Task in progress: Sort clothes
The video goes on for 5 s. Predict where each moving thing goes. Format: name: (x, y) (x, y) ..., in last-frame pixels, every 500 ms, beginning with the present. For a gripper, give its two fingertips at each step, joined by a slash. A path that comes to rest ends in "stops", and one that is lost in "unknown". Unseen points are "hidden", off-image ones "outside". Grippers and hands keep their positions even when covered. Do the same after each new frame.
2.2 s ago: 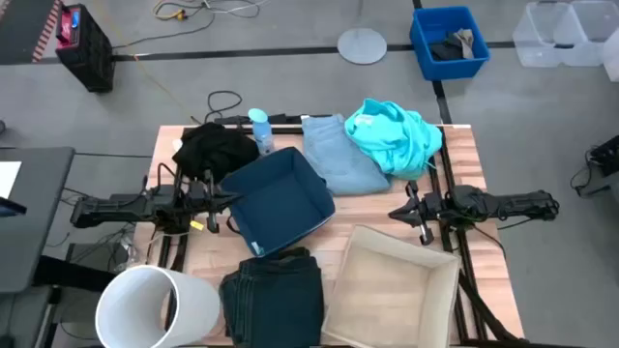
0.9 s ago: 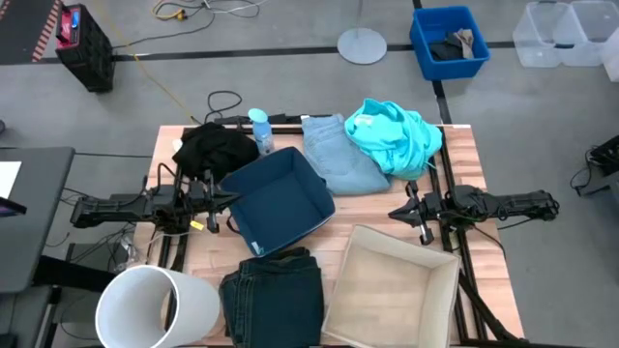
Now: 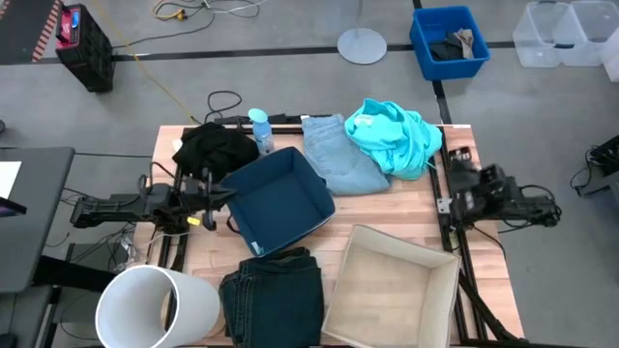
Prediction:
robot's left gripper: (238, 191)/(238, 191) (218, 171)/(218, 171) (207, 152)/(207, 152) (213, 144)/(213, 144) (214, 142)/(214, 142) (214, 143)/(214, 143) stops
robot's right gripper: (454, 160)/(454, 158) (479, 136)/(478, 134) (418, 120)/(419, 120) (398, 116)/(400, 115) (376, 122)/(386, 118) (366, 141)/(377, 132) (367, 144)/(378, 135) (370, 142)/(375, 137) (368, 143)/(373, 137) stops

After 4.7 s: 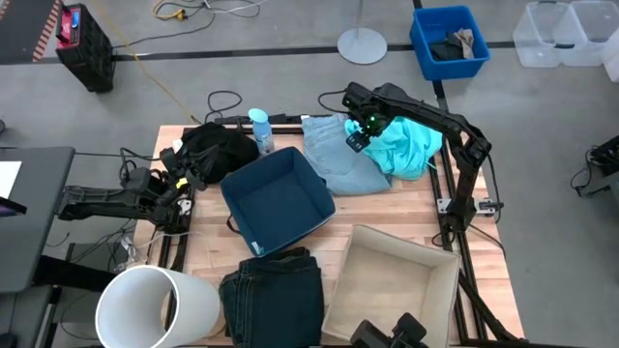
robot's right gripper: (362, 143)/(373, 133) (364, 141)/(370, 136) (368, 141)/(368, 140) (359, 135)/(362, 132) (356, 142)/(366, 132) (357, 140)/(365, 133) (360, 138)/(364, 134) (363, 135)/(363, 135) (364, 128)/(365, 128) (375, 107)/(375, 107) (384, 109)/(384, 109)

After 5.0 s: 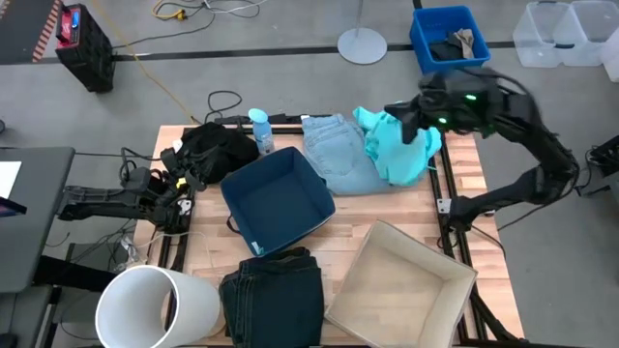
turquoise shirt: (399, 143) (394, 147) (389, 152) (389, 152) (389, 152) (389, 152) (388, 150) (386, 144) (387, 144) (389, 165) (386, 207)
robot's right gripper: (384, 109)/(384, 109) (382, 116)/(382, 116) (374, 145)/(383, 140) (373, 142)/(388, 134) (371, 147)/(384, 140) (377, 146)/(378, 145) (378, 140)/(378, 140) (380, 115)/(380, 115) (411, 92)/(411, 92) (482, 116)/(482, 116) (452, 216)/(452, 216)

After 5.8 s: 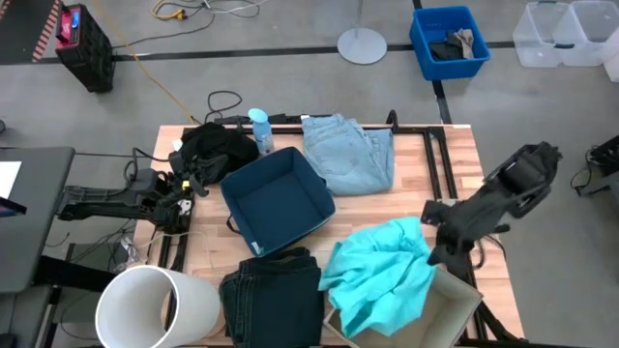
turquoise shirt: (380, 274) (379, 275) (379, 276) (379, 276) (379, 276) (380, 277) (380, 278) (381, 278) (383, 285) (384, 292) (385, 296)
robot's right gripper: (430, 265)/(430, 265) (413, 284)/(416, 277) (412, 296)/(410, 278) (390, 273)/(393, 259) (366, 241)/(374, 229) (365, 246)/(370, 238) (369, 235)/(369, 235) (407, 256)/(407, 256) (443, 305)/(443, 305) outside outside

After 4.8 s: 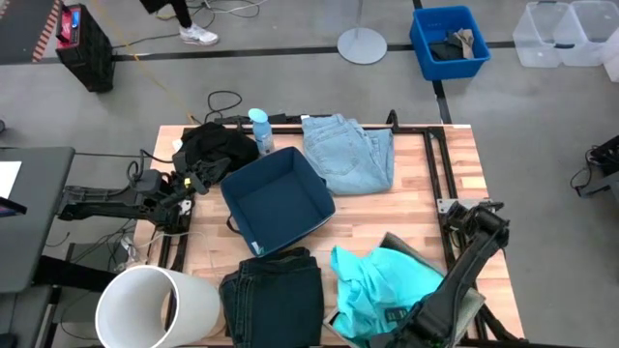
robot's right gripper: outside outside (364, 272)/(365, 267) (339, 135)/(343, 133) (334, 107)/(339, 108) (356, 125)/(368, 123) (359, 130)/(372, 127) (357, 120)/(370, 119) (353, 143)/(365, 140) (358, 149)/(369, 145) (360, 153)/(370, 149)

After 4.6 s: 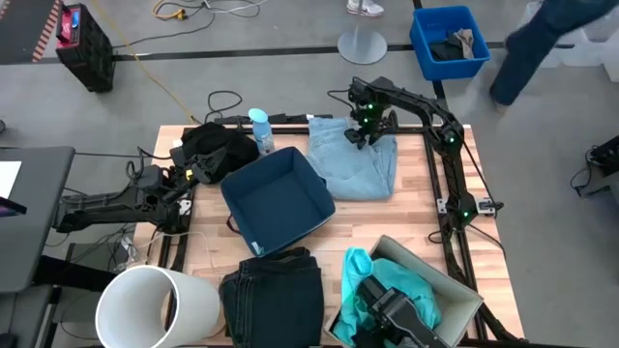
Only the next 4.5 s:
light blue jeans: (352, 160) (353, 160) (353, 160) (361, 151) (364, 154) (366, 162) (369, 154) (373, 136) (395, 148) (426, 159)
robot's right gripper: (360, 150)/(370, 146) (360, 153)/(369, 149) (365, 151)/(365, 151) (370, 131)/(371, 131) (384, 135)/(384, 135) (376, 148)/(377, 147) (374, 143)/(375, 143) (390, 126)/(390, 126) (427, 129)/(427, 129) (476, 143)/(476, 143)

